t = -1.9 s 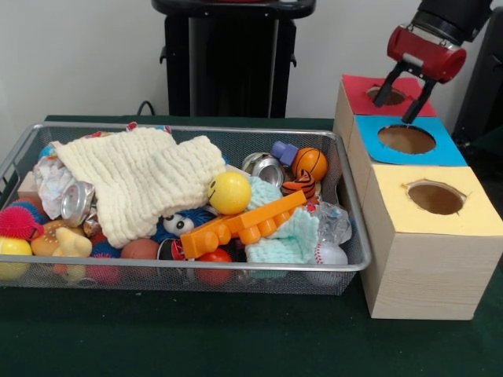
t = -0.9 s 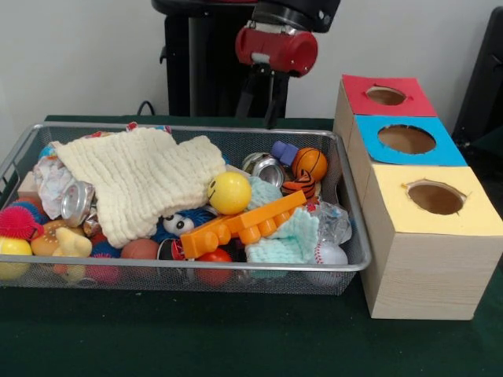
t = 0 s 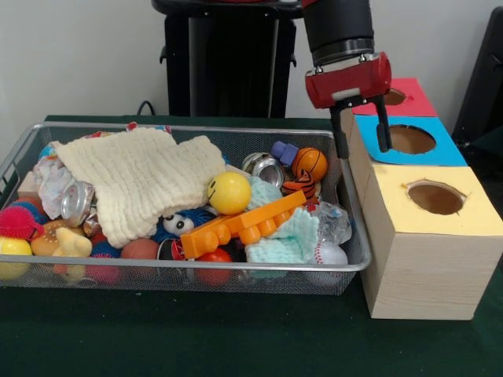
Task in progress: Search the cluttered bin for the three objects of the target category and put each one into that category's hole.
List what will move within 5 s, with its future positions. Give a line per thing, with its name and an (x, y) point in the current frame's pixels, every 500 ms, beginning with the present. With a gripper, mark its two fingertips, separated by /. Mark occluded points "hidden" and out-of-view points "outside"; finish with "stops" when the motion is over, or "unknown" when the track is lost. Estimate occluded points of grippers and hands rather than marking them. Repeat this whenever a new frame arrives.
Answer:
gripper: (371, 152)/(341, 157) (403, 148)/(372, 154) (377, 158)/(346, 159) (360, 157)/(330, 157) (324, 138)/(295, 136) (324, 151)/(296, 149) (342, 166)/(315, 166) (340, 175)/(313, 175) (338, 177)/(311, 177) (338, 183)/(310, 182) (336, 192)/(308, 191)

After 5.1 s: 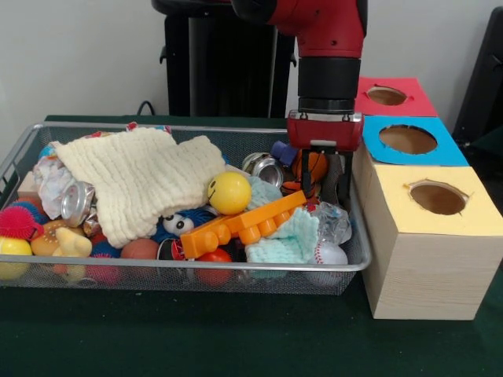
crushed clear plastic bottle: (329, 225) (327, 223) (328, 224) (328, 224) (328, 224) (328, 225) (322, 226) (317, 221) (323, 216) (329, 215) (334, 217)
long orange toy block: (266, 217) (265, 217) (265, 218) (264, 220) (251, 222) (240, 226) (242, 231) stops
gripper: (335, 196)/(307, 194) (329, 204)/(301, 201) (323, 207)/(296, 204) (319, 207)/(292, 204) (306, 193)/(276, 190) (302, 192)/(272, 189) (301, 218)/(273, 214) (296, 231)/(269, 225) (300, 230)/(273, 224) (307, 227)/(279, 221) (306, 227)/(277, 221)

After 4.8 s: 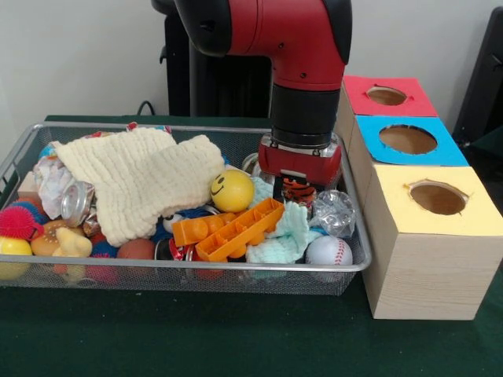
crushed clear plastic bottle: (331, 215) (339, 220) (329, 219) (327, 219) (327, 219) (327, 218) (328, 218) (327, 218) (324, 219) (320, 219) (317, 219)
long orange toy block: (241, 231) (237, 229) (224, 228) (224, 230) (229, 236) stops
long orange toy block: (211, 228) (209, 227) (204, 224) stops
gripper: (307, 226)/(279, 220) (304, 224)/(276, 217) (297, 211)/(268, 203) (299, 211)/(269, 204) (316, 217)/(286, 210) (339, 215)/(308, 210) (352, 214)/(321, 209) (359, 216)/(328, 211) (351, 220)/(321, 214) (340, 223)/(310, 216) (331, 224)/(301, 217)

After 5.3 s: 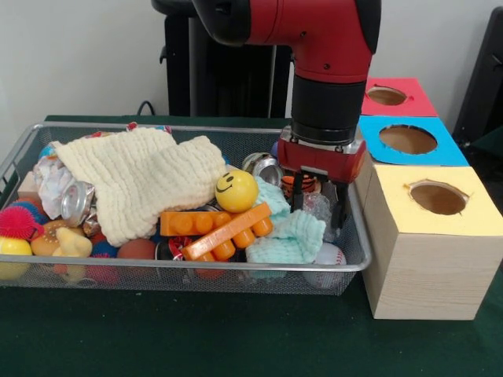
crushed clear plastic bottle: (316, 219) (307, 212) (304, 207) (310, 199) (321, 192) (321, 192) (321, 192) (321, 193) (322, 197) stops
striped tiger toy: (299, 184) (292, 181) (288, 178) stops
gripper: (328, 225)/(299, 218) (315, 229)/(288, 221) (311, 228)/(285, 219) (296, 215)/(291, 213) (287, 189)/(287, 189) (278, 181)/(278, 181) (296, 173)/(273, 161) (316, 161)/(294, 151) (324, 188)/(302, 180) (328, 197)/(305, 189) (325, 200)/(303, 192)

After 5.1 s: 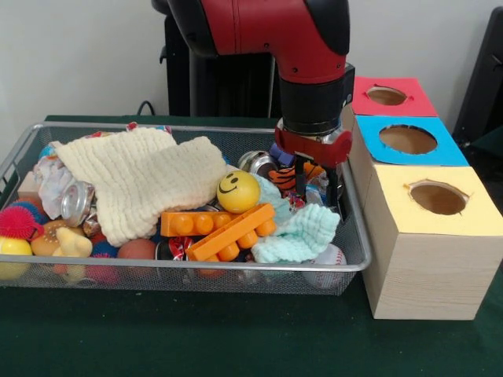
crushed clear plastic bottle: (318, 197) (315, 202) (314, 202) (312, 177) (307, 145) (330, 135) (368, 125) (381, 110) (379, 98) (361, 101) (353, 114)
gripper: (324, 202)/(302, 194) (322, 216)/(300, 208) (321, 216)/(302, 208) (315, 187)/(299, 181) (298, 143)/(297, 143) (317, 130)/(316, 130) (364, 121)/(363, 121) (381, 102)/(380, 102) (377, 89)/(376, 88) (358, 90)/(356, 89) (345, 103)/(344, 103)

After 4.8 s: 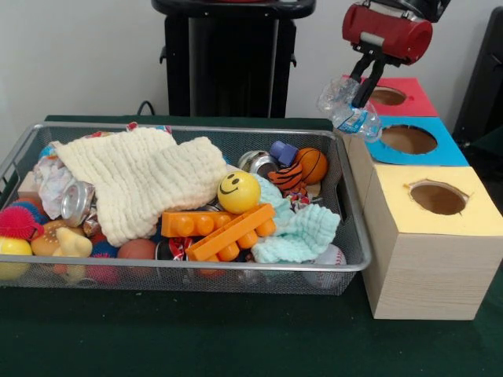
crushed clear plastic bottle: (349, 110) (359, 120) (370, 121) (369, 122) (370, 118) (376, 115) (388, 118) (393, 127) (393, 129) (394, 129) hidden
gripper: (348, 96)/(347, 95) (352, 108)/(350, 108) (364, 110)/(363, 109) (364, 111)/(362, 110) (363, 109)/(362, 109) (368, 102)/(366, 102) (380, 105)/(379, 105) (389, 119)/(388, 118) (395, 122)/(373, 111) (383, 116)/(362, 104) (368, 101)/(349, 90)

